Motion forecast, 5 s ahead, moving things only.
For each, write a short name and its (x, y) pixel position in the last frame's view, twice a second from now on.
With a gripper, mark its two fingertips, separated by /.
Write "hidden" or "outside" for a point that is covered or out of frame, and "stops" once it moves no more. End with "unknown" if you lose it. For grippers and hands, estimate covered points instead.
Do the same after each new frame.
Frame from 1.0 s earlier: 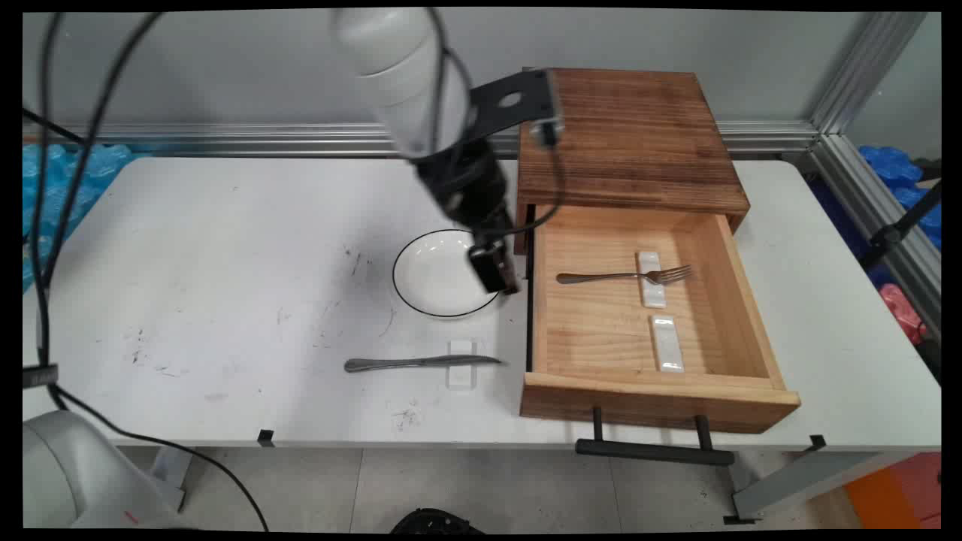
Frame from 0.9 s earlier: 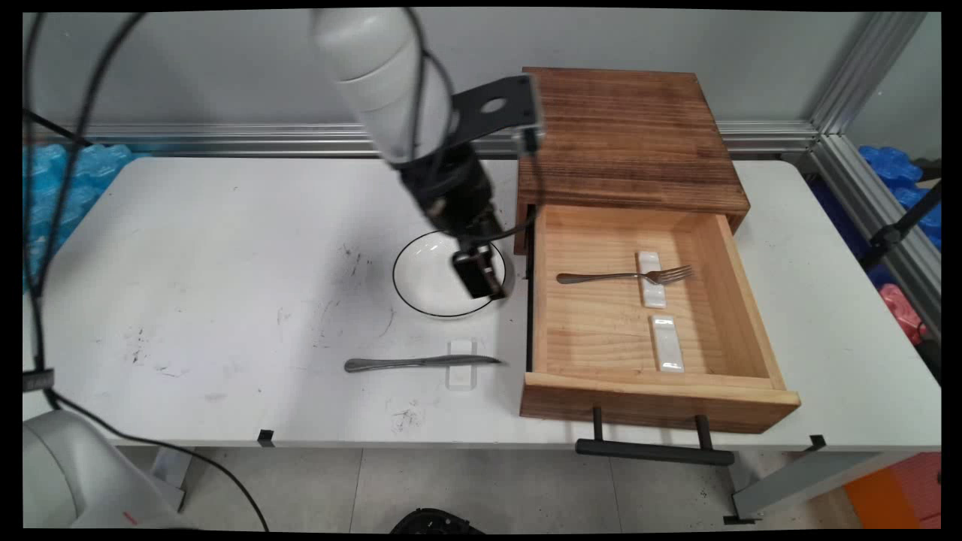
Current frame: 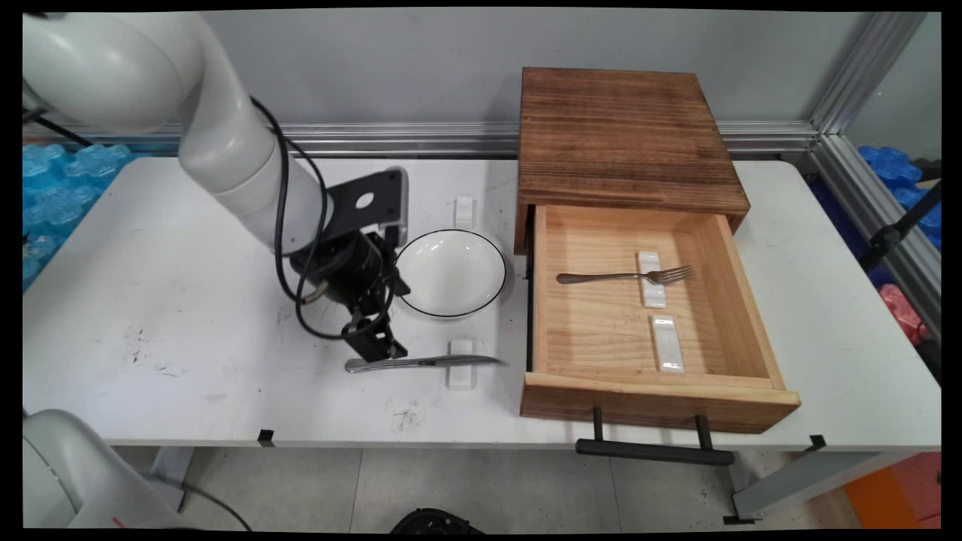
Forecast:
silver table knife: (424, 362) (424, 362) (424, 362) (424, 362) (424, 362) (424, 357) (422, 358) (426, 341) (435, 312) (445, 282) (514, 275)
black robot gripper: (388, 362)/(395, 337) (382, 379)/(390, 340) (388, 385)/(394, 338) (400, 389)/(403, 340) (404, 392)/(406, 343) (409, 365)/(409, 353) (407, 366)/(407, 355) (412, 349)/(412, 338) (422, 320)/(421, 309) (432, 291)/(431, 279) (506, 284)/(504, 272)

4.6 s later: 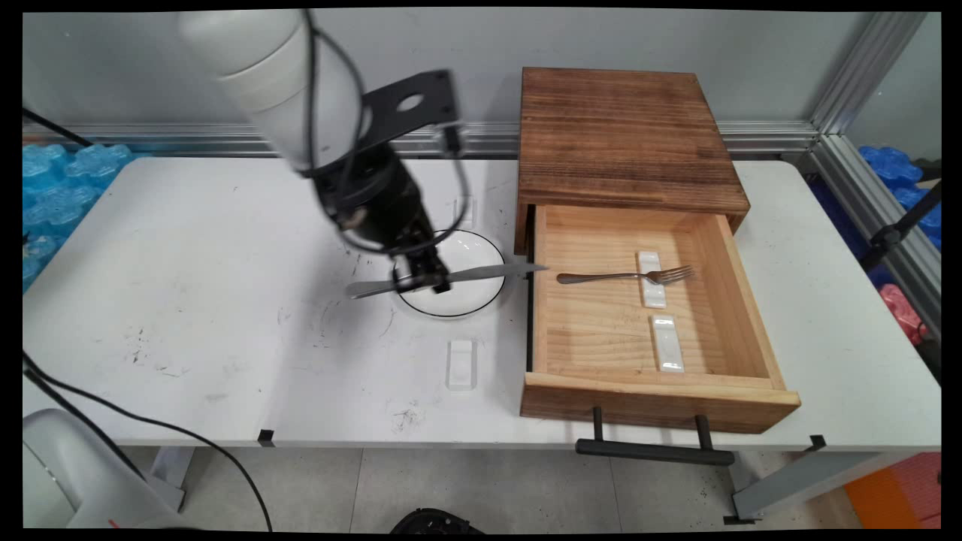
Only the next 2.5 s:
silver table knife: (446, 277) (531, 274) (616, 272) (645, 303) (645, 322) (639, 329)
black robot gripper: (434, 286)/(433, 274) (524, 283)/(522, 271) (613, 281)/(610, 269) (649, 312)/(646, 299) (648, 331)/(646, 317) (642, 338)/(640, 325)

